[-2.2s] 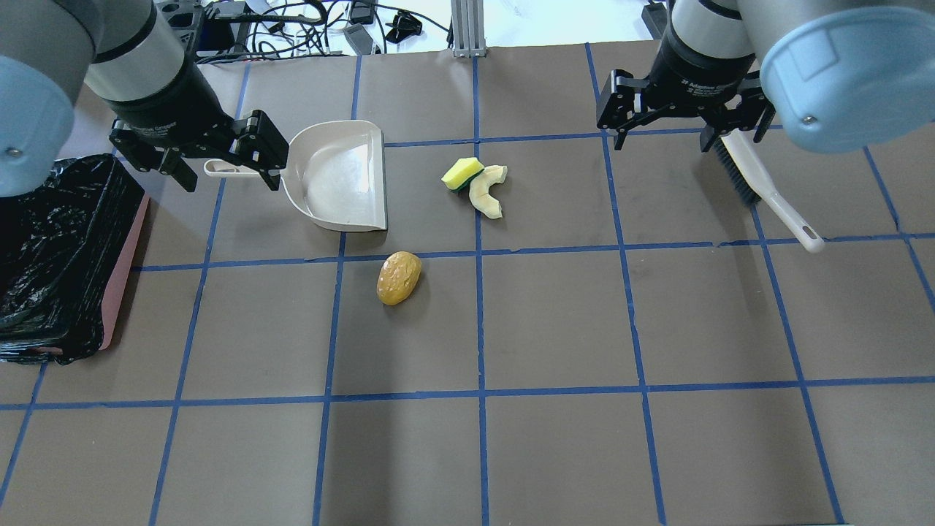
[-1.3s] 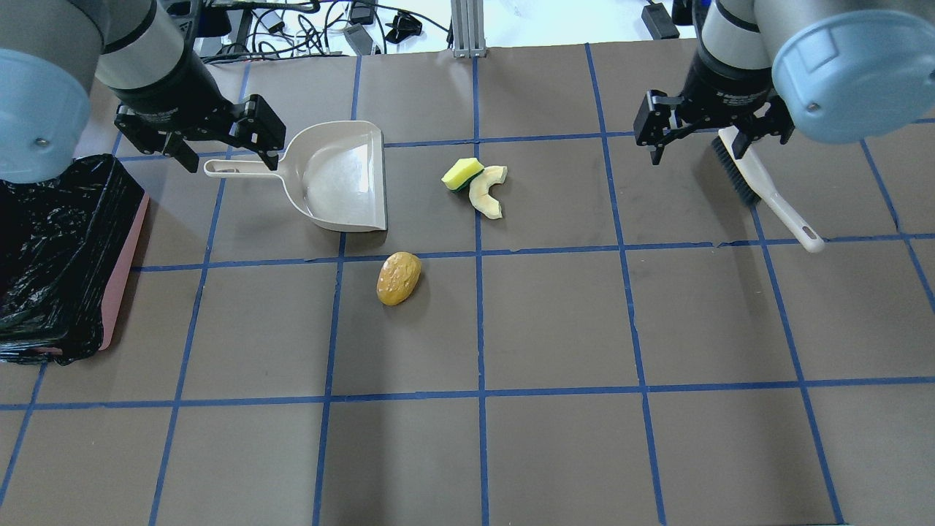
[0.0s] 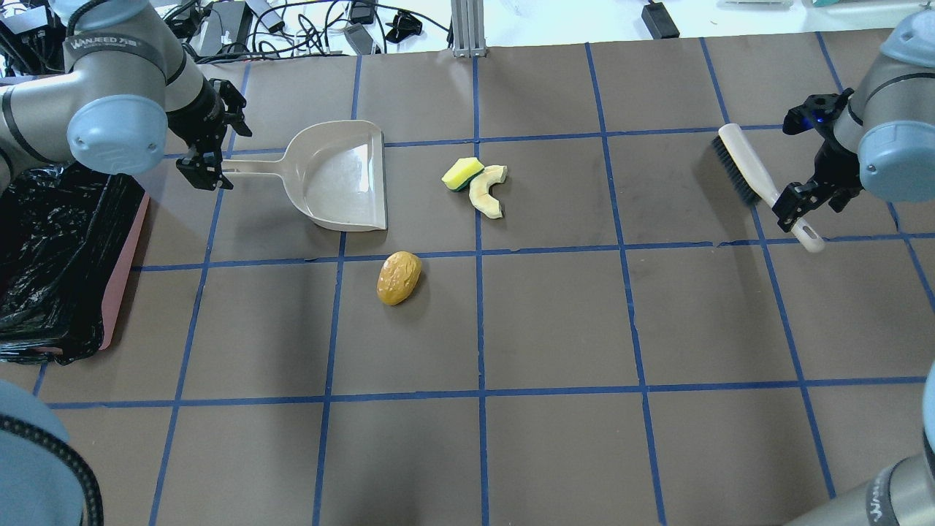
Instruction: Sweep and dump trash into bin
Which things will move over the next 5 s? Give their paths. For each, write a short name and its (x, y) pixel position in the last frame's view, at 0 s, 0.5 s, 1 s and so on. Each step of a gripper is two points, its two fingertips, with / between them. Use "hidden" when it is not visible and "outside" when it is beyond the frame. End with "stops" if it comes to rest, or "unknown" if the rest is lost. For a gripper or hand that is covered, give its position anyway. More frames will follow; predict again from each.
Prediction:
beige dustpan: (324, 174) (324, 174) (324, 174) (324, 174) (327, 171) (330, 167) (333, 164) (345, 161) (355, 159) stops
white hand brush with black bristles: (761, 183) (761, 183) (761, 182) (758, 169) (691, 182) (620, 197) (548, 212) (501, 212) (450, 206) (397, 194) (415, 187)
yellow-green sponge: (462, 174) (462, 174) (462, 174) (462, 174) (462, 174) (462, 174) (462, 174) (444, 168) (414, 157) (366, 140) (362, 138)
pale curved croissant piece: (486, 191) (486, 191) (486, 191) (486, 191) (486, 191) (486, 191) (486, 191) (465, 189) (429, 184) (370, 175) (362, 175)
robot's left gripper: (229, 188)/(246, 140) (221, 180)/(232, 133) (237, 179)/(244, 134) (242, 183)/(249, 140) (245, 187)/(252, 144) (252, 175)/(254, 160) (253, 162)/(256, 146) (279, 153)/(282, 137) stops
robot's right gripper: (783, 228)/(831, 210) (777, 244)/(820, 228) (792, 243)/(810, 236) (793, 231)/(808, 227) (692, 234)/(710, 231) (598, 263)/(616, 263) (537, 276)/(554, 278) (504, 280)/(520, 282) (443, 271)/(458, 271) (380, 256)/(396, 256) (416, 250)/(432, 249)

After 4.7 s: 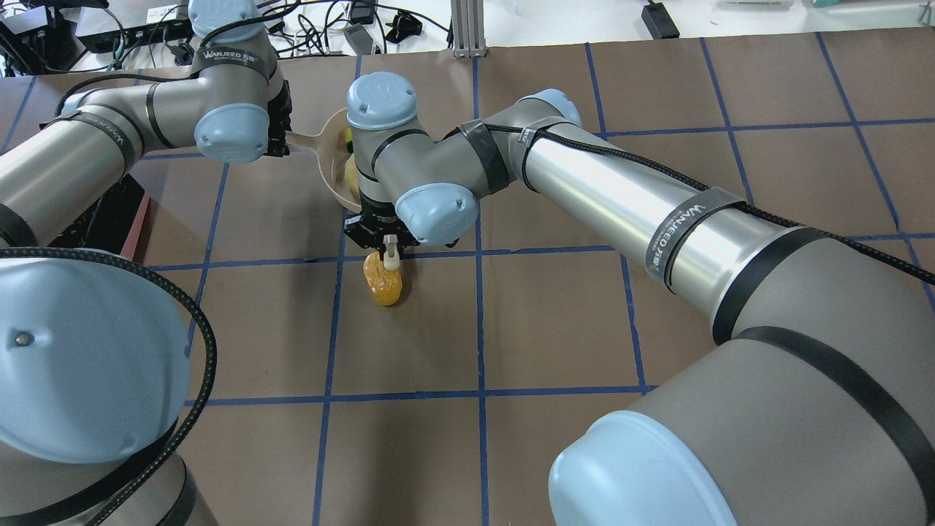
beige dustpan: (356, 159) (358, 159) (359, 159) (360, 158) (361, 158) (361, 158) (359, 158) (339, 166) (307, 215) (297, 254) (301, 283)
white hand brush with black bristles: (392, 193) (435, 181) (468, 214) (499, 253) (527, 288) (527, 288) (526, 286) (521, 285) (494, 294) (451, 303) (403, 310)
yellow-green sponge: (361, 139) (364, 137) (364, 136) (364, 135) (364, 134) (364, 134) (362, 134) (343, 142) (313, 187) (305, 225) (310, 254)
pale curved croissant piece: (361, 175) (362, 174) (362, 173) (362, 173) (362, 172) (362, 172) (360, 171) (341, 179) (310, 225) (305, 263) (314, 293)
robot's left gripper: (283, 154)/(286, 138) (285, 153)/(288, 138) (285, 153)/(288, 137) (285, 152)/(288, 136) (285, 151)/(288, 136) (285, 151)/(288, 135) (285, 151)/(288, 135) (266, 149)/(271, 133) (223, 188)/(230, 173) (211, 250)/(219, 233) (221, 279)/(227, 262)
robot's right gripper: (383, 257)/(399, 256) (457, 245)/(474, 243) (511, 289)/(529, 288) (497, 336)/(515, 341) (489, 344)/(506, 350) (488, 344)/(505, 350) (488, 343)/(505, 349) (485, 341)/(502, 346) (466, 345)/(483, 351) (430, 370)/(446, 374) (384, 374)/(400, 377)

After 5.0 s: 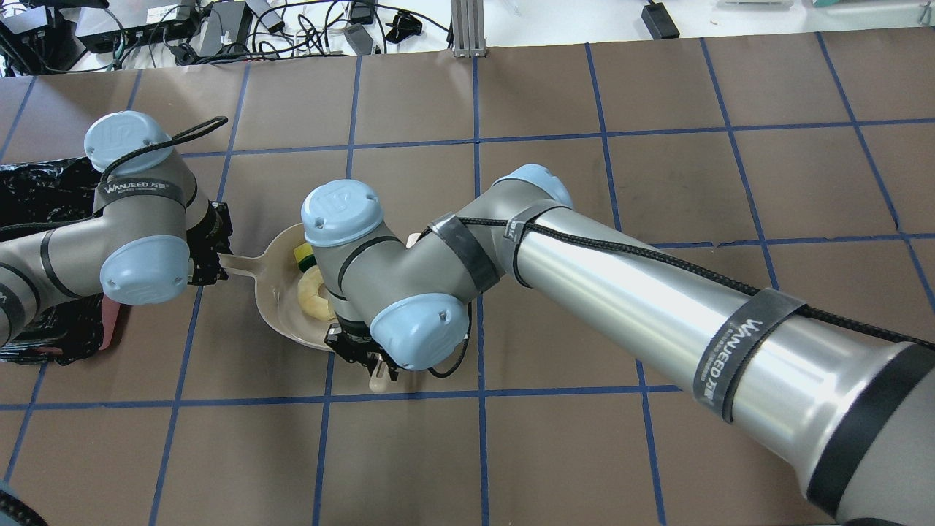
beige dustpan: (301, 283) (306, 276) (311, 276) (311, 271) (281, 229) (252, 187) (60, 191) (22, 185) (26, 183) (28, 171) (21, 163)
white hand brush with black bristles: (402, 310) (357, 304) (371, 291) (452, 249) (551, 200) (649, 151) (733, 154) (749, 169) (751, 176) (749, 180) (744, 186)
yellow-green sponge: (310, 254) hidden hidden (311, 237) (281, 193) (252, 148) (62, 140) hidden (18, 147) (25, 144) (10, 145)
pale curved croissant piece: (314, 294) hidden hidden (297, 286) (263, 245) (230, 204) (29, 202) hidden hidden (1, 163) (1, 174)
yellow-brown potato: hidden hidden hidden (332, 261) (302, 215) (272, 170) (76, 169) (12, 174) (15, 178) (20, 224) (3, 308)
robot's left gripper: (221, 279)/(227, 262) (227, 276)/(231, 259) (230, 275)/(235, 258) (238, 279)/(244, 263) (207, 219)/(214, 202) (90, 174)/(101, 156) outside outside outside outside outside
robot's right gripper: (382, 374)/(399, 377) (339, 375)/(357, 374) (363, 371)/(380, 369) (460, 315)/(477, 315) (591, 246)/(609, 245) (682, 209)/(700, 208) (753, 215)/(770, 215) (767, 226)/(784, 224) (766, 237)/(783, 235) (767, 237)/(785, 236) (759, 237)/(794, 234)

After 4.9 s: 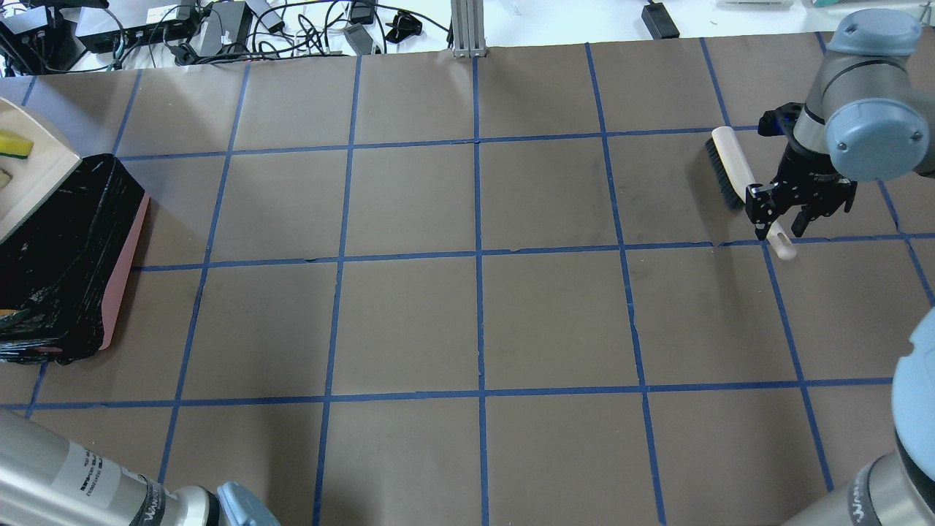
beige dustpan: (20, 164) (21, 160) (20, 153) (19, 149) (24, 149) (72, 145) (120, 142) (189, 153) (250, 164) (284, 164) (306, 168)
yellow-green sponge: (10, 145) (9, 145) (7, 161) (19, 173) (69, 208) (71, 218) (72, 228) stops
pale curved croissant piece: (1, 175) (1, 172) hidden (38, 257) (38, 257) (38, 257) (38, 257) (38, 257) (38, 257) (38, 257) hidden
yellow-brown potato: (1, 311) (7, 297) (10, 288) (6, 292) (6, 292) (6, 292) (6, 292) (6, 292) (6, 292) hidden hidden
robot's left gripper: outside outside outside outside outside outside outside/(3, 49) (107, 113)/(118, 96) (175, 156)/(181, 139) (225, 165)/(228, 149) (242, 176)/(244, 161)
robot's right gripper: (760, 237)/(793, 234) (758, 235)/(797, 232) (758, 229)/(803, 226) (772, 191)/(834, 184) (787, 135)/(858, 129) (715, 110)/(790, 106) (621, 122)/(698, 122) (619, 110)/(698, 112) (620, 136)/(700, 133) (608, 146)/(683, 140) (617, 137)/(696, 132)

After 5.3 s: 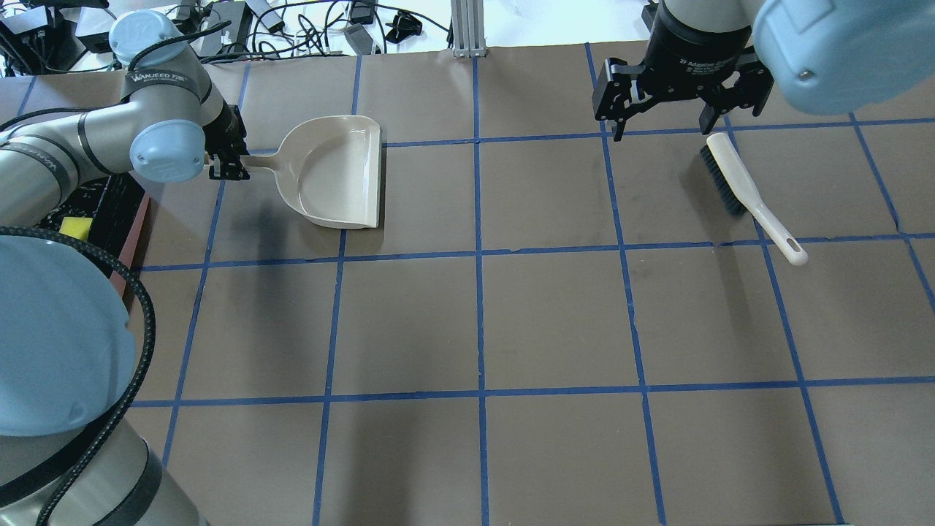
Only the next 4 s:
robot's left gripper: (244, 179)/(246, 163) (245, 180)/(247, 165) (245, 180)/(247, 165) (245, 183)/(248, 166) (242, 176)/(251, 141) (218, 136)/(254, 102) (205, 111)/(266, 89) (231, 126)/(301, 111) (238, 157)/(311, 153)

